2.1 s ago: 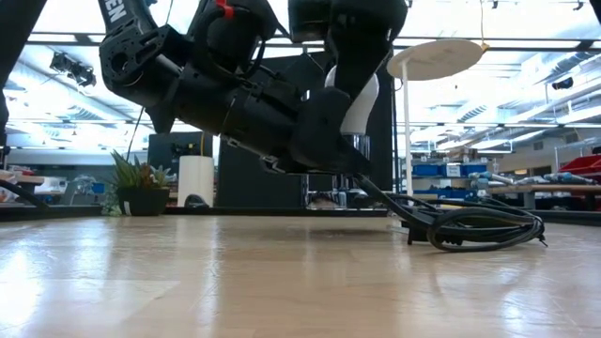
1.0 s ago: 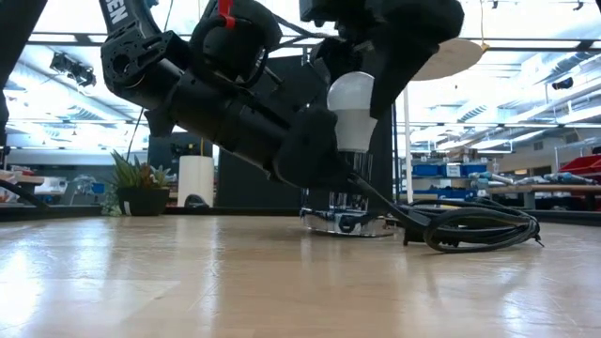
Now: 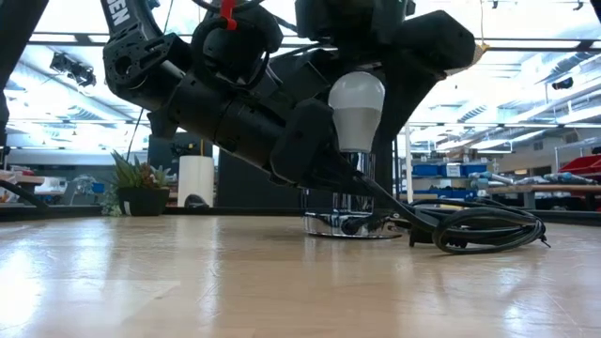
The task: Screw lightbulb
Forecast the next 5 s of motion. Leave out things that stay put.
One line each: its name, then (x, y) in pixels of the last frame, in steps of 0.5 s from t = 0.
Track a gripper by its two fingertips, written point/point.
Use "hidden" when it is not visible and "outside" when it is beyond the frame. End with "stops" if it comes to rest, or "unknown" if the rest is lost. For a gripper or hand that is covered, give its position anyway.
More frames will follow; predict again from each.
chrome lamp base: (353, 201) (353, 201) (353, 201) (352, 201) (347, 200) (339, 197) (336, 193) (336, 191) (337, 189) (336, 190) (340, 195)
coiled black power cord: (466, 226) (466, 226) (466, 226) (465, 226) (461, 226) (454, 225) stops
robot's left gripper: (363, 189)/(375, 188) (362, 189)/(375, 188) (362, 189)/(375, 188) (362, 187)/(375, 188) (358, 184)/(372, 185) (347, 179)/(363, 181) (341, 175)/(359, 176) (342, 176)/(360, 178) (343, 174)/(361, 175) (344, 176)/(361, 178) (349, 180)/(365, 183)
robot's right gripper: (385, 144)/(329, 141) (371, 143)/(330, 141) (366, 143)/(335, 143) (357, 142)/(334, 148) (343, 142)/(340, 151) (330, 143)/(346, 151) (320, 144)/(341, 150) (323, 140)/(327, 148) (324, 116)/(311, 124) (350, 105)/(321, 114) (373, 109)/(313, 107)

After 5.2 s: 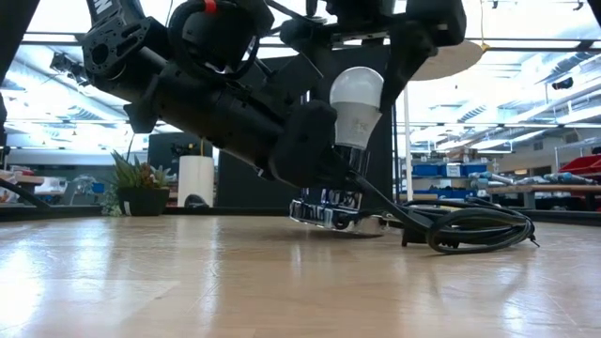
white light bulb: (357, 105) (351, 106) (349, 106) (350, 94) (348, 88) (346, 88) stops
chrome lamp base: (341, 197) (341, 199) (341, 200) (343, 187) (341, 178) (337, 176) (332, 175) (326, 172) stops
coiled black power cord: (457, 225) (457, 225) (458, 225) (460, 225) (457, 224) (451, 223) (445, 223) (439, 223) stops
robot's left gripper: (351, 181)/(367, 183) (351, 184)/(366, 187) (350, 187)/(365, 190) (354, 177)/(370, 178) (349, 163)/(364, 162) (346, 163)/(362, 162) (341, 161)/(357, 161) (337, 155)/(354, 156) (338, 154)/(354, 156) (336, 157)/(352, 160) (335, 160)/(351, 161)
robot's right gripper: (383, 113)/(317, 111) (380, 141)/(313, 132) (374, 142)/(316, 133) (377, 138)/(324, 134) (365, 125)/(316, 120) (354, 125)/(321, 123) (340, 122)/(327, 126) (314, 118)/(337, 131) (312, 113)/(330, 129) (331, 106)/(307, 125) (356, 124)/(307, 118)

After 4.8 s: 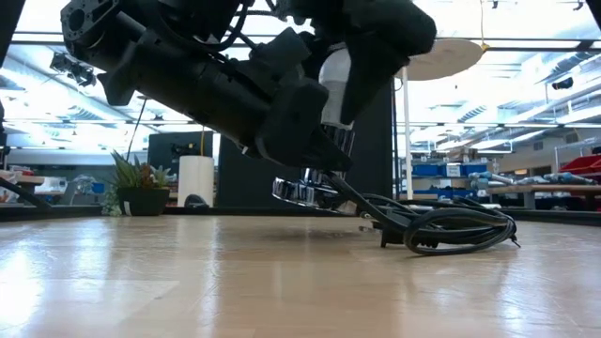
coiled black power cord: (437, 223) (439, 223) (439, 224) (441, 225) (443, 224) (441, 224) (439, 223) (434, 223) (441, 223) (448, 224) (450, 224)
robot's left gripper: (335, 159)/(351, 162) (336, 160)/(353, 162) (340, 161)/(355, 165) (342, 162)/(356, 166) (344, 158)/(358, 161) (341, 158)/(357, 159) (331, 153)/(350, 153) (328, 156)/(346, 157) (337, 158)/(355, 157) (346, 163)/(362, 162) (348, 163)/(363, 162)
robot's right gripper: (344, 124)/(304, 120) (366, 124)/(311, 117) (363, 124)/(300, 113) (369, 123)/(302, 109) (358, 120)/(314, 114) (347, 116)/(318, 116) (319, 113)/(327, 123) (314, 114)/(328, 128) (332, 109)/(314, 119) (378, 116)/(315, 112) (364, 113)/(320, 109)

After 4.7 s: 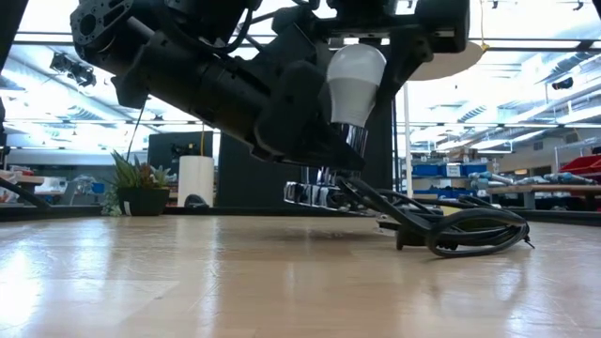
robot's right gripper: (377, 116)/(314, 109) (359, 112)/(323, 112) (329, 111)/(337, 122) (339, 107)/(330, 123) (367, 113)/(311, 111) (348, 109)/(320, 113) (325, 105)/(335, 121) (368, 110)/(318, 113) (356, 107)/(317, 109) (316, 99)/(328, 119) (343, 103)/(314, 115)

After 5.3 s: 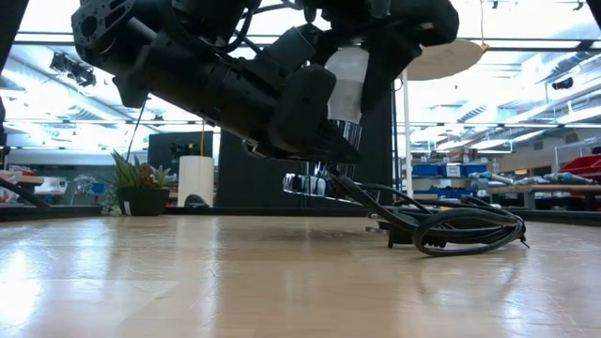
robot's right gripper: (364, 113)/(322, 113) (347, 112)/(323, 115) (329, 101)/(330, 119) (368, 97)/(312, 99) (353, 101)/(316, 100) (327, 95)/(339, 114) (350, 95)/(319, 108) (374, 97)/(313, 95) (371, 117)/(324, 114) (317, 103)/(317, 118) (334, 99)/(317, 115)

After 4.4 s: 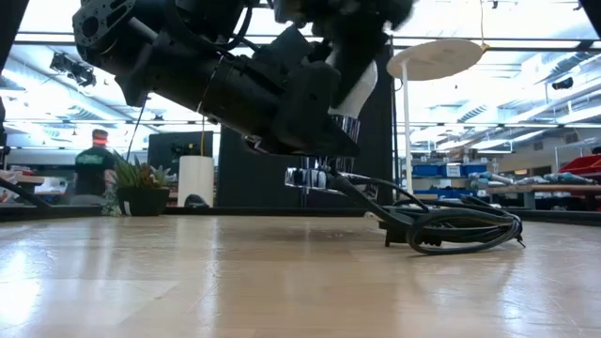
white light bulb: (349, 81) (354, 83) (360, 84) (352, 82) (350, 84) (333, 103) (321, 116) stops
chrome lamp base: (335, 161) (335, 162) (334, 163) (334, 161) (332, 164) (319, 186) (313, 201) stops
coiled black power cord: (440, 222) (438, 222) (435, 222) (438, 222) (438, 222) (429, 224) (425, 225) (431, 225) stops
robot's left gripper: (340, 152)/(358, 150) (340, 152)/(358, 151) (341, 152)/(358, 150) (340, 152)/(358, 151) (341, 153)/(359, 151) (326, 179)/(342, 182) (318, 193)/(334, 196) (311, 201)/(332, 205) (270, 196)/(286, 203) (261, 180)/(282, 183) (280, 130)/(298, 135)
robot's right gripper: (332, 106)/(315, 117) (324, 97)/(318, 115) (364, 111)/(325, 113) (338, 106)/(320, 114) (311, 93)/(302, 108) (322, 58)/(313, 77) (364, 56)/(351, 70) outside (503, 17)/(463, 39) (400, 129)/(402, 131) (354, 166)/(365, 168)

